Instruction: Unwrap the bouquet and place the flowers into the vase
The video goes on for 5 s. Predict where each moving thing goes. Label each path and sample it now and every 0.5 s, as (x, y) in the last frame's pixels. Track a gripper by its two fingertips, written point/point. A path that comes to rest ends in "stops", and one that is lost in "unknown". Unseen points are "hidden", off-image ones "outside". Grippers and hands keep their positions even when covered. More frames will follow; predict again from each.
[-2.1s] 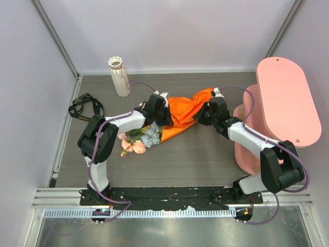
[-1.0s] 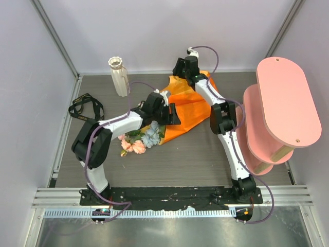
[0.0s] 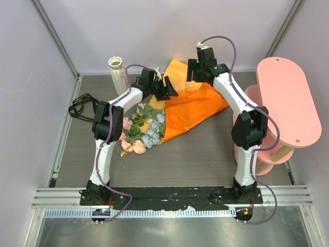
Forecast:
orange wrapping paper: (184, 103) (184, 103) (184, 103) (184, 103) (186, 103) (193, 115) stops
robot's left gripper: (171, 99)/(178, 95) (163, 100)/(172, 97) (166, 97)/(171, 94) (175, 91)/(175, 90) (212, 131)/(212, 131) (204, 155)/(211, 155) (179, 133)/(183, 132) (180, 139)/(183, 139) (181, 141)/(185, 141) stops
robot's right gripper: (189, 79)/(201, 79) (183, 82)/(193, 81) (185, 74)/(195, 74) (191, 68)/(202, 68) (209, 86)/(221, 86) (206, 96)/(217, 95) (200, 105)/(209, 99) (217, 85)/(221, 82) (223, 80)/(231, 75) (202, 76)/(211, 70) (215, 84)/(219, 82)

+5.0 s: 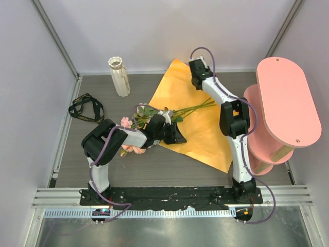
robot's left gripper: (182, 142)/(186, 141) (181, 139)/(187, 138) (156, 127)/(167, 127) (139, 128)/(154, 128) (137, 129)/(151, 129) (139, 130)/(153, 132) (141, 133)/(154, 135) (141, 133)/(154, 135) (142, 133)/(155, 135) (144, 135)/(157, 137) (144, 135)/(157, 137)
robot's right gripper: (211, 84)/(215, 82) (220, 87)/(226, 84) (181, 86)/(191, 85) (180, 103)/(184, 107) (177, 105)/(179, 107) (181, 106)/(184, 103) (182, 107)/(182, 104) (180, 109)/(180, 106) (180, 112)/(180, 109) (177, 115)/(177, 113) (177, 112)/(177, 111)

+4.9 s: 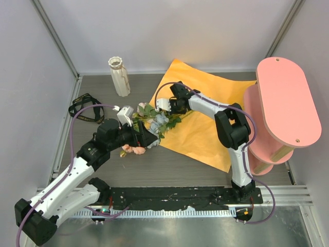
pink rose stem: (150, 120) (149, 115) (149, 113) (149, 115) (149, 115) (149, 116) (150, 117) (149, 117) (149, 114) stops
blue flower stem: (163, 126) (164, 127) (168, 131) stops
robot's right gripper: (177, 112)/(177, 111) (177, 110)/(177, 109) (178, 106)/(178, 106) (174, 113)/(174, 110) (160, 112)/(160, 109) (160, 114)/(160, 110) (164, 115)/(164, 111) (165, 114)/(165, 112) (163, 109)/(163, 109) (163, 103)/(163, 103) (163, 113)/(163, 113)

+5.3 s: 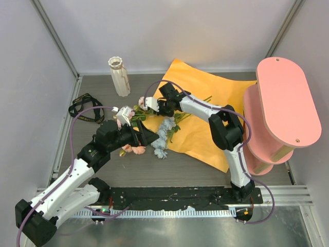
pink rose stem: (150, 114) (149, 113) (145, 104) (130, 81) (132, 81) (135, 80) (133, 76) (130, 67) (102, 33) (71, 3) (67, 3)
robot's left gripper: (147, 135)/(158, 135) (147, 135)/(158, 135) (146, 135)/(156, 134) (146, 126)/(151, 126) (154, 107)/(158, 107) (155, 98)/(158, 99) (155, 97)/(158, 97) (156, 95)/(157, 96) (124, 39)/(125, 39) outside (72, 3)/(73, 3)
robot's right gripper: (163, 116)/(163, 114) (162, 113)/(162, 112) (159, 111)/(159, 110) (161, 89)/(161, 88) (158, 99)/(158, 98) (157, 102)/(157, 101) (156, 104)/(156, 103) (155, 105)/(157, 100) (186, 91)/(205, 79) (183, 100)/(202, 89) (185, 104)/(203, 93)

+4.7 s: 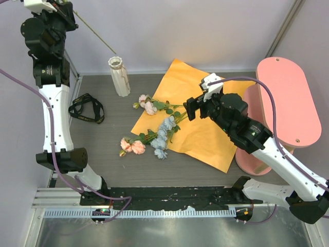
pink rose stem: (64, 2) (69, 5) (74, 8) (94, 19) (103, 29) (102, 30) (101, 27) (99, 25) (100, 26) stops
robot's left gripper: (69, 2)/(70, 2) (74, 3)/(75, 3) (86, 19)/(87, 19) (103, 34)/(104, 34) (110, 45)/(111, 45) (109, 45)/(110, 45) (105, 49)/(115, 48) (103, 61)/(121, 57) (128, 97)/(140, 93) (140, 124)/(150, 123) (141, 124)/(150, 124)
robot's right gripper: (184, 103)/(203, 93) (185, 105)/(203, 94) (185, 106)/(203, 95) (184, 108)/(202, 97) (184, 109)/(202, 98) (184, 110)/(202, 99) (182, 111)/(199, 101) (177, 110)/(193, 100) (186, 96)/(188, 93) (187, 107)/(188, 101) (187, 108)/(188, 102)

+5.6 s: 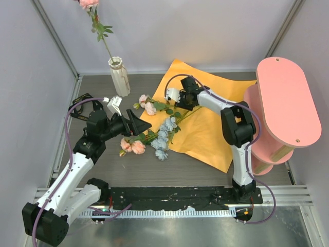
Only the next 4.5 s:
pale pink rose stem: (158, 106) (153, 100) (157, 76) (172, 69) (174, 68) (173, 69) (172, 69) (170, 68) (163, 61) (125, 37)
robot's left gripper: (141, 125)/(151, 124) (142, 126)/(151, 124) (151, 119)/(156, 116) (183, 116)/(186, 116) (185, 94)/(188, 94) (184, 92)/(188, 91) (180, 88)/(186, 87) (182, 88)/(186, 87) (181, 85)/(182, 85) (104, 45)/(105, 45)
robot's right gripper: (186, 108)/(188, 102) (179, 102)/(179, 102) (184, 89)/(184, 89) (188, 104)/(189, 104) (191, 98)/(191, 98) (188, 100)/(189, 99) (188, 100)/(188, 100) (187, 100)/(187, 100) (179, 106)/(196, 97) (202, 113)/(222, 109)

